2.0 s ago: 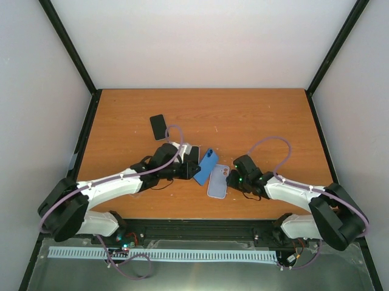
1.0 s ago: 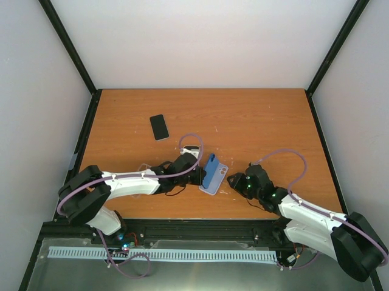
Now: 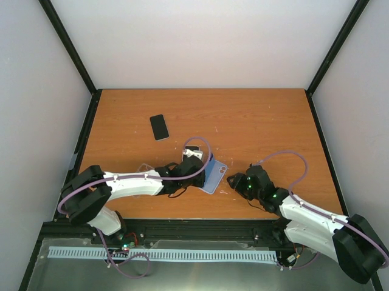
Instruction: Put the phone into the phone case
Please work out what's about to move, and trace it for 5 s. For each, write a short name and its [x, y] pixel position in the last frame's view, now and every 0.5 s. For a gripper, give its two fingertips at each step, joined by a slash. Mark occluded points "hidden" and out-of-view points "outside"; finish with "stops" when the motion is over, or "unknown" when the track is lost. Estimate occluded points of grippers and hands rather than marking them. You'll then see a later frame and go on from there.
blue phone: [208, 170] [209, 171] [211, 172] [214, 174] [214, 177] [217, 176] [218, 174] stops
robot's left gripper: [202, 173]/[204, 173] [204, 173]/[206, 173] [207, 174]/[209, 174] [211, 176]/[216, 178] [205, 178]/[214, 181] [200, 175]/[210, 177] [205, 180]/[215, 183] [202, 176]/[212, 177] [203, 169]/[212, 169] stops
robot's right gripper: [228, 178]/[235, 184] [221, 169]/[227, 175] [213, 164]/[220, 172] [213, 165]/[220, 172] [220, 174]/[223, 177] [222, 175]/[225, 177] [223, 172]/[226, 174] [221, 168]/[225, 170] stops

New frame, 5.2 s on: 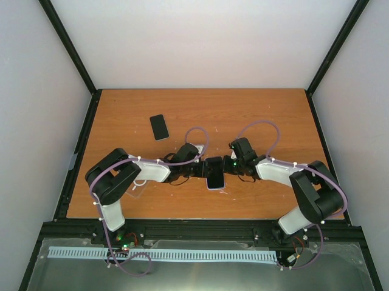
blue phone: [215, 173] [215, 173] [213, 173] [210, 173] [209, 173] [206, 175] [205, 175] [204, 176] [202, 176] [204, 176] [205, 174]
lavender phone case: [215, 173] [215, 173] [213, 173] [210, 173] [209, 174] [206, 175] [205, 175] [204, 176] [203, 176] [205, 176] [206, 174]
robot's left gripper: [205, 169]/[214, 170] [205, 169]/[214, 170] [205, 167]/[213, 168] [202, 175]/[209, 175] [202, 175]/[210, 175] [198, 179]/[206, 179] [197, 181]/[205, 181] [197, 182]/[204, 182] [197, 181]/[205, 181] [197, 181]/[204, 182] [195, 178]/[204, 177]
robot's right gripper: [220, 166]/[222, 167] [218, 166]/[221, 167] [218, 169]/[225, 171] [212, 171]/[218, 174] [212, 170]/[218, 175] [208, 167]/[213, 172] [206, 167]/[210, 172] [205, 173]/[209, 176] [206, 176]/[207, 177] [204, 177]/[208, 180] [209, 176]/[210, 177]

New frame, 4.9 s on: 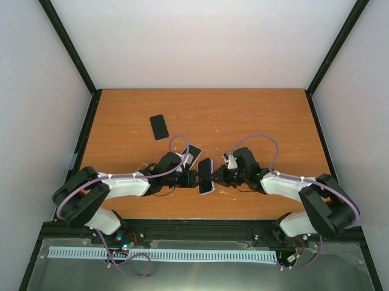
blue phone: [205, 176] [203, 165] [201, 161] [203, 162] [203, 161] [204, 162] [204, 171] [204, 178] [205, 180] [206, 176] [205, 170]
lavender phone case: [206, 176] [203, 165] [201, 161] [203, 162] [203, 161] [204, 162] [204, 171] [204, 178] [205, 180] [206, 176] [205, 170]
robot's left gripper: [196, 180]/[204, 180] [190, 168]/[198, 167] [197, 168]/[199, 169] [199, 169]/[199, 169] [200, 168]/[200, 168] [200, 167]/[200, 167] [199, 177]/[199, 178] [198, 185]/[199, 185] [199, 184]/[200, 185] [200, 182]/[200, 182] [200, 176]/[201, 176]
robot's right gripper: [209, 178]/[210, 178] [208, 166]/[209, 166] [207, 165]/[208, 165] [210, 170]/[212, 169] [208, 177]/[210, 178] [211, 177]/[211, 178] [214, 170]/[217, 170] [211, 167]/[214, 167] [215, 167]/[216, 167] [213, 166]/[217, 168] [212, 171]/[213, 172]

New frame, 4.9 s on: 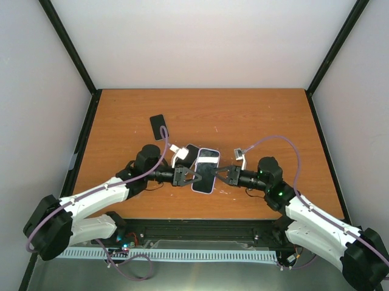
blue phone: [205, 171] [204, 163] [202, 157] [202, 158] [202, 161] [203, 164] [205, 166] [219, 167] [212, 164] [208, 160] [208, 154]
lavender phone case: [205, 171] [204, 163] [202, 157] [202, 158] [202, 161] [203, 164] [205, 166] [219, 167] [212, 164] [208, 160] [208, 154]
robot's left gripper: [200, 176]/[201, 176] [199, 170]/[200, 170] [198, 163]/[199, 163] [196, 162]/[197, 162] [197, 168]/[198, 168] [198, 170]/[199, 170] [192, 168]/[200, 167] [171, 165]/[187, 160] [177, 160]/[189, 157] [192, 150]/[198, 151] [194, 155]/[196, 155]
robot's right gripper: [212, 172]/[213, 172] [210, 170]/[212, 172] [208, 177]/[208, 178] [210, 173]/[211, 175] [209, 172]/[212, 175] [209, 173]/[209, 173] [212, 175]/[212, 175] [224, 173]/[225, 173] [220, 171]/[220, 172] [216, 169]/[216, 168] [216, 162]/[217, 162]

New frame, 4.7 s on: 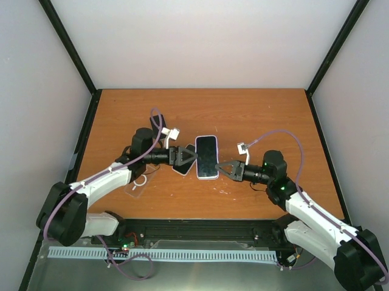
blue phone: [207, 157] [208, 153] [208, 152] [208, 156] [206, 163] [205, 168] [205, 169] [204, 169] [206, 167] [209, 168] [214, 169]
lavender phone case: [207, 157] [208, 153] [208, 152] [208, 156] [206, 163] [205, 168] [205, 169] [204, 169] [206, 167] [209, 168] [214, 169]
robot's left gripper: [191, 155]/[197, 155] [195, 155]/[197, 155] [198, 157]/[198, 157] [198, 158]/[198, 158] [196, 166]/[196, 166] [195, 170]/[195, 170] [194, 171]/[194, 171] [194, 171]/[194, 171] [196, 169]/[197, 169] [198, 167]/[198, 167] [190, 162]/[198, 159]
robot's right gripper: [216, 166]/[216, 166] [216, 160]/[216, 160] [215, 162]/[215, 162] [215, 164]/[215, 164] [216, 158]/[219, 160] [218, 153]/[220, 154] [219, 156]/[220, 156] [216, 159]/[222, 160] [214, 166]/[218, 168] [212, 166]/[214, 168] [219, 166]/[220, 167]

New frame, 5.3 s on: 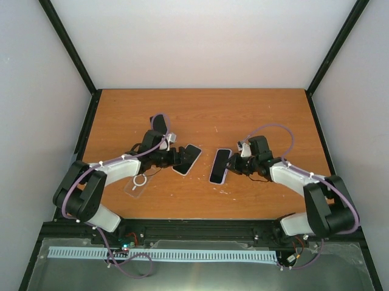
robot's left gripper: [178, 159]/[192, 156] [177, 159]/[191, 156] [175, 160]/[190, 156] [172, 160]/[188, 156] [179, 159]/[196, 154] [153, 133]/[172, 126] [148, 130]/[167, 124] [148, 131]/[166, 125] [151, 129]/[165, 125] [155, 143]/[169, 139] [149, 132]/[168, 127]
robot's right gripper: [223, 165]/[224, 165] [226, 164]/[230, 167] [225, 159]/[240, 167] [226, 161]/[241, 169] [226, 162]/[240, 170] [226, 162]/[240, 169] [226, 162]/[240, 169] [226, 159]/[240, 166] [226, 160]/[241, 167] [227, 162]/[241, 169] [226, 163]/[240, 170]

